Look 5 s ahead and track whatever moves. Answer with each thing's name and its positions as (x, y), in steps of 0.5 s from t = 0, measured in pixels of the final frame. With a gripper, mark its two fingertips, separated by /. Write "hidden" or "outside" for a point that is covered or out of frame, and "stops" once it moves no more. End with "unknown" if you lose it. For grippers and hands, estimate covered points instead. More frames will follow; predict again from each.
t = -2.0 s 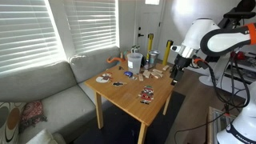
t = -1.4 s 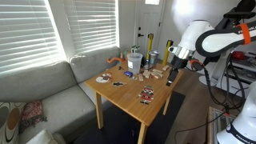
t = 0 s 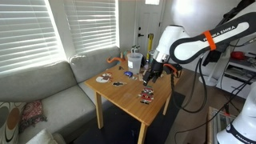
wooden block: (141, 77) (141, 77) (141, 77) (141, 77) (141, 77) (141, 77) (141, 78) (140, 81) (141, 85) (142, 87) (142, 87)
gripper: (153, 82)/(145, 86) (156, 80)/(147, 82) (155, 76)/(147, 79) (150, 75)/(141, 78) (147, 76)/(136, 77) (145, 79)/(136, 80) (143, 81)/(140, 82) (144, 84)/(140, 85) (145, 88)/(142, 90) (150, 87)/(146, 91) (159, 76)/(152, 82)

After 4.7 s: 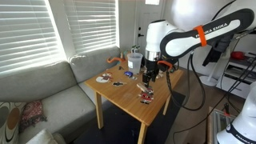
gripper: (153, 81)/(147, 86) (164, 75)/(157, 81) (171, 74)/(165, 79) (167, 72)/(162, 77) (164, 74)/(158, 78) (160, 75)/(155, 79) (159, 76)/(154, 79) (160, 76)/(154, 79) (159, 76)/(154, 78) (160, 73)/(153, 76) (158, 73)/(151, 76)

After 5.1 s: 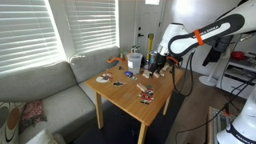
gripper: (157, 73)/(151, 76) (153, 73)/(147, 76) (150, 74)/(146, 76) (150, 75)/(147, 77) (154, 72)/(146, 75) (155, 74)/(147, 76) (161, 72)/(152, 74) (169, 72)/(161, 75) (171, 71)/(163, 75) (171, 71)/(164, 76) (168, 70)/(162, 75)

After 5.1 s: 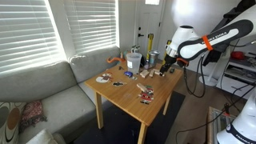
wooden block: (160, 74) (159, 74) (158, 76) (154, 80) (151, 82) (150, 83) stops
gripper: (166, 71)/(161, 75) (161, 74)/(159, 75) (161, 76)/(159, 77) (157, 79)/(155, 80) (153, 83)/(150, 84) (151, 83)/(148, 84) (151, 84)/(148, 85) (152, 84)/(148, 85) (154, 83)/(147, 86) (154, 82)/(147, 86) (154, 81)/(145, 85)

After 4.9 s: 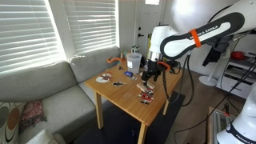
gripper: (155, 81)/(145, 85) (152, 81)/(143, 84) (151, 82)/(142, 84) (151, 83)/(142, 86) (151, 85)/(141, 87) (150, 85)/(141, 87) (152, 79)/(143, 81) (163, 73)/(154, 75) (169, 69)/(161, 73) (170, 69)/(162, 73) (166, 67)/(159, 70)

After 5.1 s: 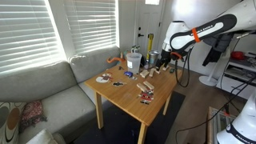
wooden block: (156, 71) (157, 70) (158, 71) (158, 71) (158, 71) (153, 75) (152, 76) (152, 78) (150, 79) (149, 81) (148, 83)
gripper: (165, 67)/(158, 71) (160, 69)/(155, 72) (157, 72)/(155, 73) (160, 71)/(158, 71) (160, 72)/(156, 73) (155, 75)/(153, 76) (154, 76)/(153, 77) (152, 77)/(153, 79) (152, 77)/(153, 79) (150, 80)/(151, 82) (148, 83)/(150, 85)

